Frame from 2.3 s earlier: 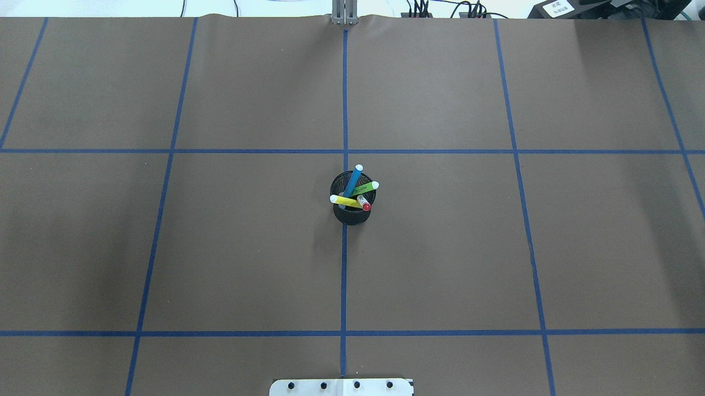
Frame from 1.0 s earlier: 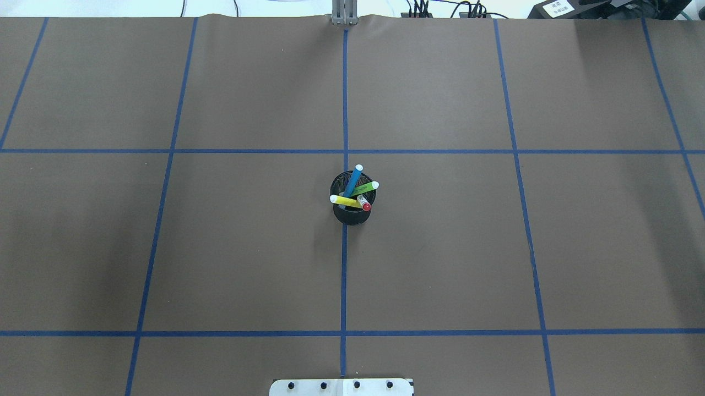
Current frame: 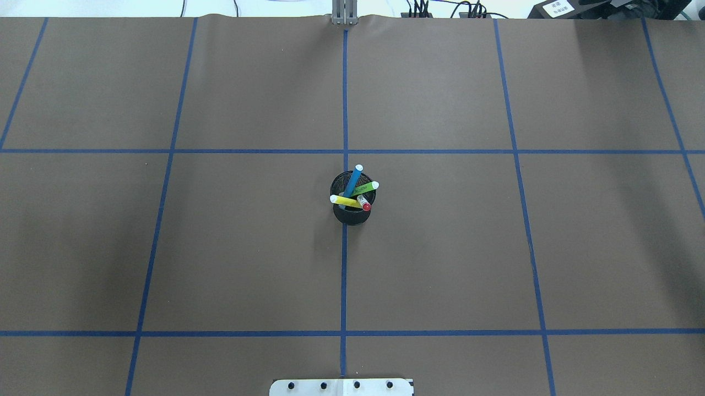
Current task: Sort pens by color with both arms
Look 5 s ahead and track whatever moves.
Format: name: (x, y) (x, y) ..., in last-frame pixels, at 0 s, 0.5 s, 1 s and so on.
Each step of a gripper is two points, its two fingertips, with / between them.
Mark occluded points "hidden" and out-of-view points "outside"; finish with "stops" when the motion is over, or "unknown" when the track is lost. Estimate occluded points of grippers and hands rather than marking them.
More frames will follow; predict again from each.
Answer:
robot's right gripper: outside outside (639, 90)/(680, 102) (525, 59)/(572, 71) (412, 73)/(460, 82) (356, 114)/(403, 120) (345, 138)/(386, 143) (348, 150)/(382, 154) (350, 161)/(380, 163) (347, 168)/(372, 169) (347, 173)/(365, 174)

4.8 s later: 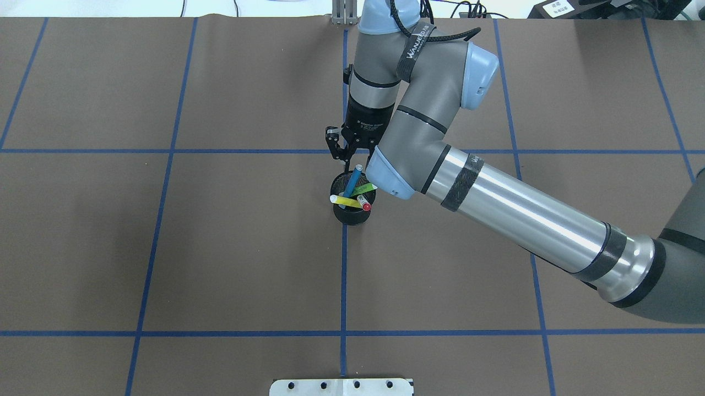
blue pen: (352, 185) (352, 185) (352, 185) (351, 184) (347, 169) (348, 131) (380, 59) hidden hidden hidden hidden
robot's right gripper: (347, 171)/(367, 173) (348, 172)/(365, 174) (350, 169)/(366, 170) (351, 168)/(364, 169) (345, 151)/(354, 152) (352, 106)/(362, 107) (387, 38)/(398, 39) outside/(408, 0) (394, 27)/(402, 27) (403, 46)/(411, 47) (402, 62)/(410, 62)

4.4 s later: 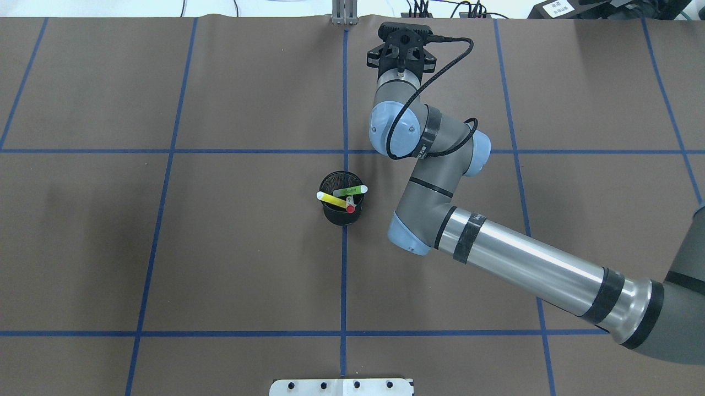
robot's left gripper: outside outside outside outside outside/(34, 74) (118, 98)/(161, 95) (244, 136)/(291, 128) (318, 184)/(366, 175) (332, 206)/(371, 200) (336, 210)/(362, 206) (339, 210)/(357, 207)
robot's right gripper: (400, 42)/(408, 43) (405, 59)/(412, 60) (390, 66)/(403, 67) (359, 61)/(397, 64) (405, 22)/(446, 29) (456, 17)/(497, 26) (461, 29)/(500, 38) (458, 40)/(497, 50) (456, 43)/(495, 53) stops

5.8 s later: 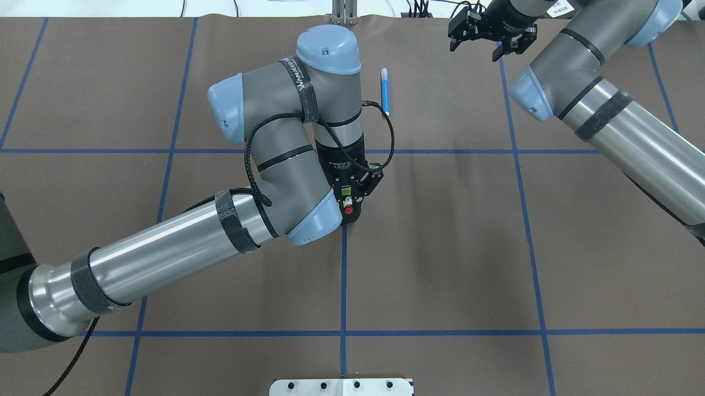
white pen with red cap: (348, 202) (347, 202) (340, 201) (324, 200) (327, 137) (340, 82) hidden hidden hidden (358, 90) (358, 90)
robot's left gripper: (342, 209)/(354, 207) (346, 209)/(354, 207) (337, 211)/(346, 209) (322, 212)/(333, 210) (317, 146)/(327, 144) (341, 89)/(349, 87) (349, 59)/(357, 57) (350, 69)/(358, 67) (355, 96)/(362, 95) (354, 105)/(361, 104) (353, 104)/(360, 103)

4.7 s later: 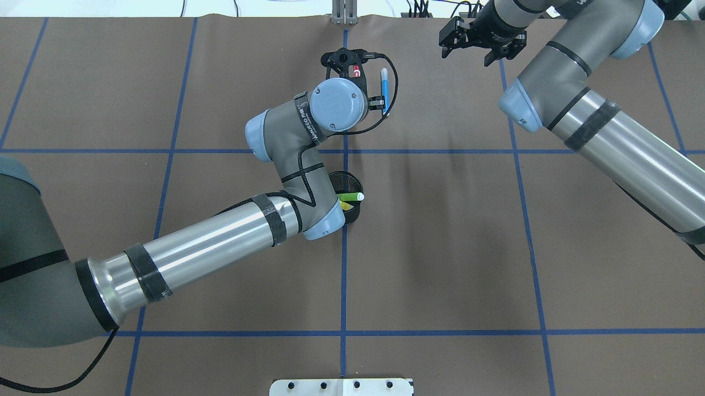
robot's left gripper: (353, 105)/(360, 104) (354, 103)/(362, 102) (345, 96)/(379, 88) (310, 60)/(349, 52) (251, 54)/(290, 45) (205, 53)/(242, 46) (188, 50)/(225, 43) (180, 52)/(217, 45) stops
robot's right gripper: (445, 55)/(484, 63) (444, 55)/(483, 62) (443, 54)/(482, 62) (424, 56)/(464, 64) (386, 101)/(430, 107) (348, 161)/(393, 155) (329, 192)/(372, 174) (341, 194)/(378, 173) (352, 198)/(373, 185) (353, 205)/(368, 195) (353, 209)/(367, 199)

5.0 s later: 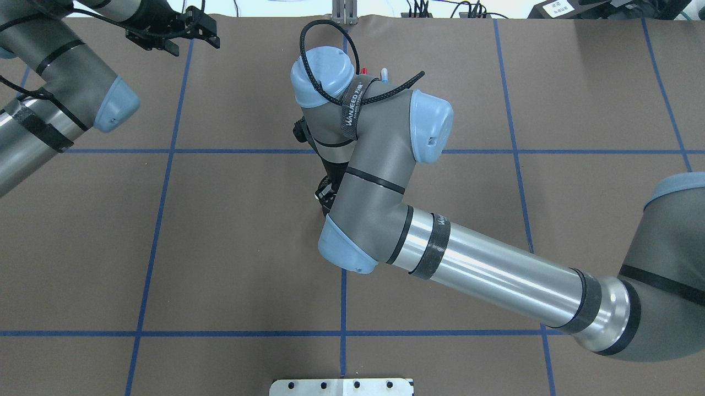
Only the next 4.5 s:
robot's left gripper: (179, 51)/(217, 44) (179, 52)/(217, 45) (179, 52)/(217, 45) (180, 52)/(217, 45) (181, 51)/(218, 44) (183, 53)/(220, 46) (185, 56)/(222, 49) (186, 57)/(223, 51) (188, 62)/(225, 56) (190, 65)/(227, 59)
robot's right gripper: (353, 209)/(367, 199) (357, 208)/(370, 199) (357, 205)/(364, 200) (359, 190)/(367, 185) (373, 178)/(381, 173) (377, 157)/(386, 153) (359, 100)/(368, 98) (347, 72)/(355, 73) (346, 78)/(354, 79) (339, 88)/(347, 89)

